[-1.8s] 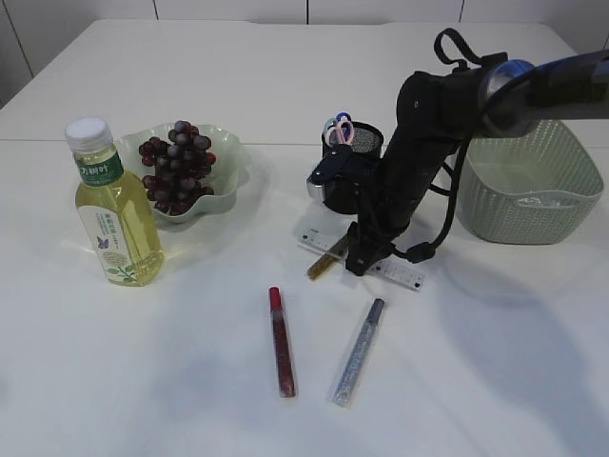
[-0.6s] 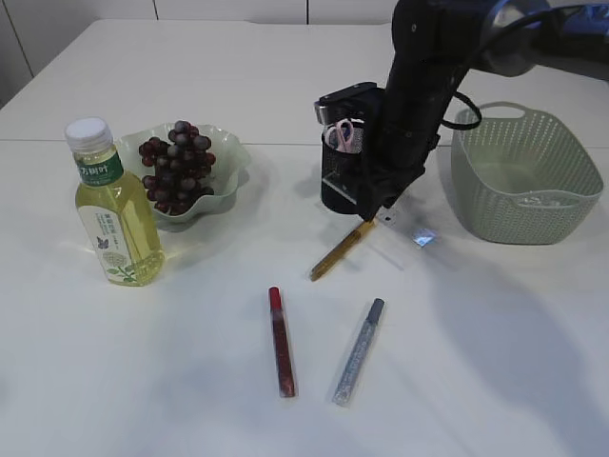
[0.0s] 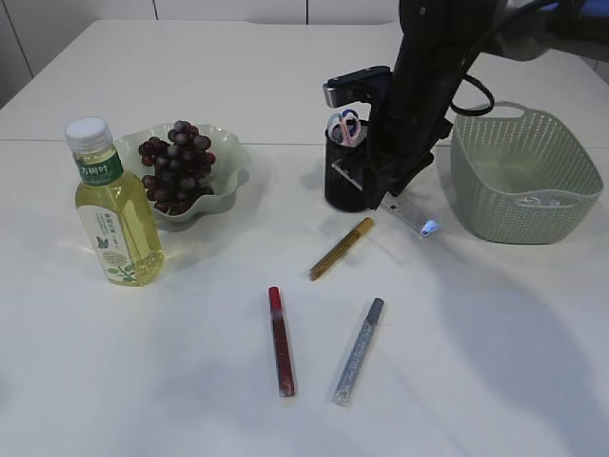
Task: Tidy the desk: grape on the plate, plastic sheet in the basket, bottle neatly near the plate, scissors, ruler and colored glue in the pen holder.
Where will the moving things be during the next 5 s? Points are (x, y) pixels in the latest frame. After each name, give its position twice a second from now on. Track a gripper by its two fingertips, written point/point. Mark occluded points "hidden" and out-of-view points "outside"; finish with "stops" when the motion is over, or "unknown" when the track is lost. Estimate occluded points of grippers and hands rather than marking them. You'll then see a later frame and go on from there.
clear plastic ruler: (383, 198) (352, 220) (371, 233) (389, 221) (391, 106) (386, 42) (370, 45) (353, 61) (348, 77) (347, 86) (347, 100)
robot's right gripper: (370, 203)/(387, 194) (333, 220)/(349, 210) (358, 235)/(375, 224) (371, 233)/(388, 219) (356, 122)/(377, 108) (370, 26)/(394, 16) (352, 43)/(374, 34) (341, 73)/(361, 64) (340, 89)/(359, 80) (339, 94)/(360, 85) (339, 102)/(361, 93)

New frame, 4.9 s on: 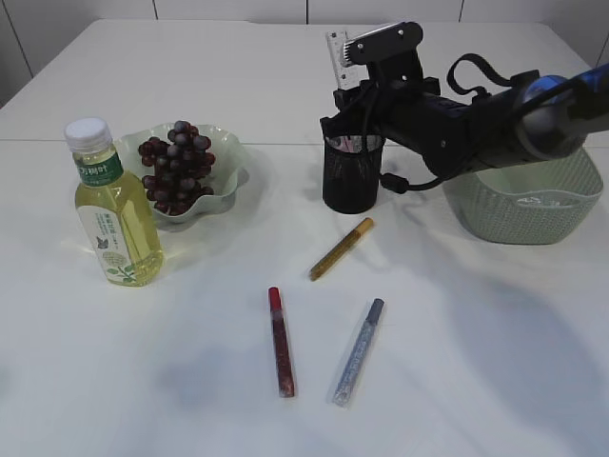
clear plastic ruler: (346, 93) (348, 132) (348, 149) (348, 149) (348, 149) (348, 149) (348, 149) (348, 149) (348, 149) (348, 149) hidden
robot's left gripper: outside outside outside outside outside outside (28, 227)/(68, 225) (212, 162)/(250, 168) (304, 169)/(336, 177) (316, 218)/(342, 234) (332, 226)/(355, 241)
robot's right gripper: (339, 100)/(360, 92) (336, 103)/(363, 93) (342, 82)/(370, 74) (370, 157)/(402, 152) (410, 221)/(446, 216) (455, 210)/(493, 205) (566, 189)/(607, 190) outside outside stops

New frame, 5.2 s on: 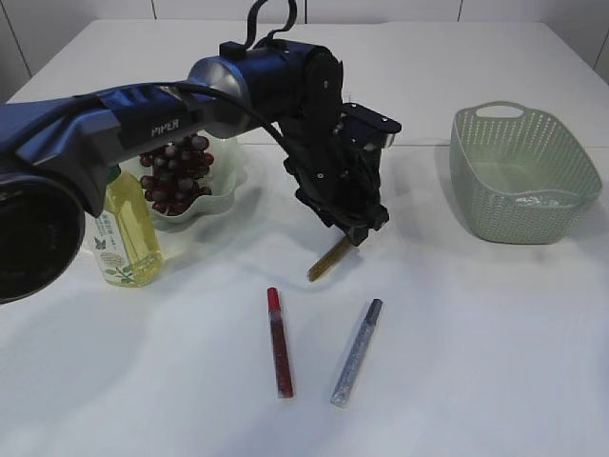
gold glitter glue pen: (341, 248) (341, 248) (341, 248) (341, 248) (342, 250) (343, 256) (351, 252) (357, 242) (369, 211) (375, 169) (379, 123)
robot's left gripper: (337, 219)/(360, 234) (336, 234)/(358, 249) (330, 246)/(352, 260) (322, 252)/(341, 265) (325, 257)/(334, 264) (324, 263)/(329, 267) (332, 259)/(338, 263) (338, 250)/(344, 254) (350, 221)/(357, 224) (355, 193)/(363, 196) (355, 144)/(365, 147)
robot's right gripper: outside outside outside outside outside outside outside outside outside (556, 188)/(578, 198) (489, 74)/(500, 90)

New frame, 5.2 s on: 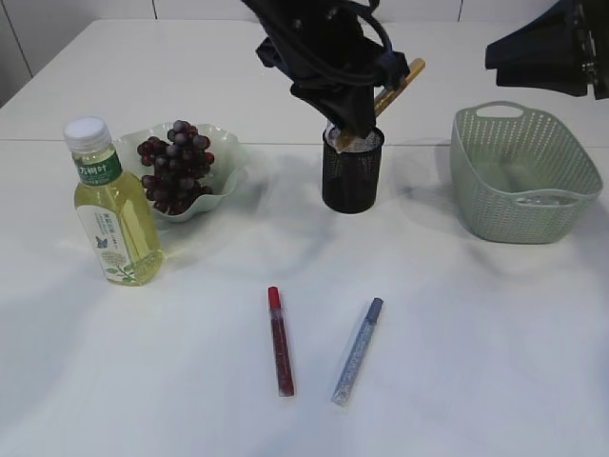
gold glitter glue pen: (380, 105) (387, 87) (385, 82) (388, 77) (394, 69) (399, 60) (402, 52) (406, 44) (405, 43) stops
robot's left gripper: (355, 123)/(365, 125) (362, 109)/(373, 111) (358, 103)/(369, 104) (359, 102)/(370, 104) (369, 92)/(380, 94) (380, 75)/(392, 75) (381, 72)/(394, 72) (383, 68)/(396, 68) stops
robot's right gripper: (486, 56)/(495, 74) (440, 30)/(448, 48) (441, 21)/(454, 52) (441, 3)/(455, 44) (414, 7)/(432, 47) outside/(432, 36) (387, 4)/(403, 48) outside/(397, 36) (389, 9)/(394, 25) stops

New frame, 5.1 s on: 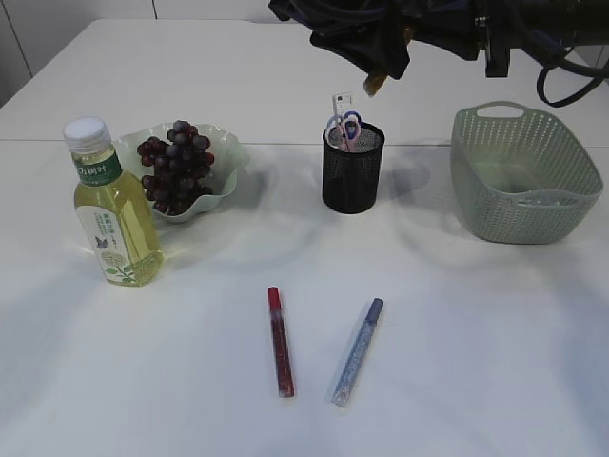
gold glitter glue pen: (403, 39) (403, 39) (404, 40) (411, 54) (411, 68) (395, 72) (371, 59) (369, 77) (367, 88) (352, 140) (345, 163)
robot's left gripper: (384, 65)/(398, 66) (380, 65)/(402, 65) (376, 65)/(406, 66) (373, 56)/(409, 57) (337, 68)/(371, 70) (307, 62)/(340, 69) (294, 58)/(326, 67) stops
robot's right gripper: (390, 11)/(394, 23) (390, 11)/(394, 23) (390, 12)/(394, 23) (397, 32)/(402, 41) (397, 53)/(404, 56) (378, 56)/(387, 53) (356, 53)/(365, 50) (355, 69)/(364, 66) (353, 79)/(362, 76) (341, 85)/(354, 81) (336, 88)/(349, 83)

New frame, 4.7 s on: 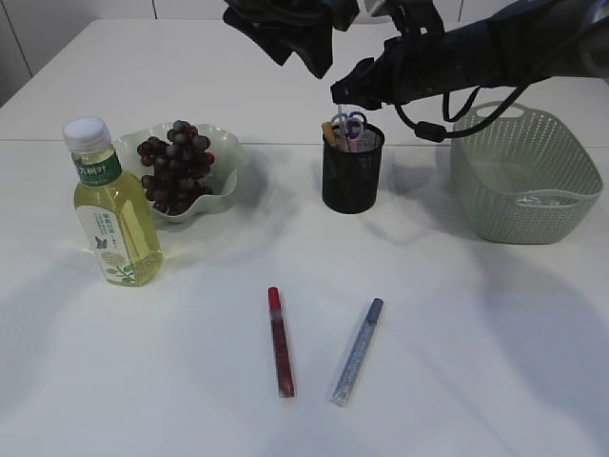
robot's left gripper: (290, 56)/(322, 66) (289, 57)/(321, 67) (295, 59)/(327, 68) (294, 49)/(329, 53) (257, 96)/(295, 99) (190, 162)/(232, 165) (161, 171)/(205, 174) (154, 163)/(197, 168) (148, 160)/(191, 166) (144, 157)/(186, 165) (138, 153)/(179, 163)
robot's right gripper: (333, 96)/(346, 92) (342, 70)/(354, 66) (387, 154)/(401, 153) (458, 174)/(479, 173) (470, 155)/(493, 155) (484, 202)/(510, 206) (435, 270)/(464, 276) (375, 325)/(402, 334) (357, 310)/(390, 323) (351, 336)/(385, 350) (341, 331)/(374, 345)

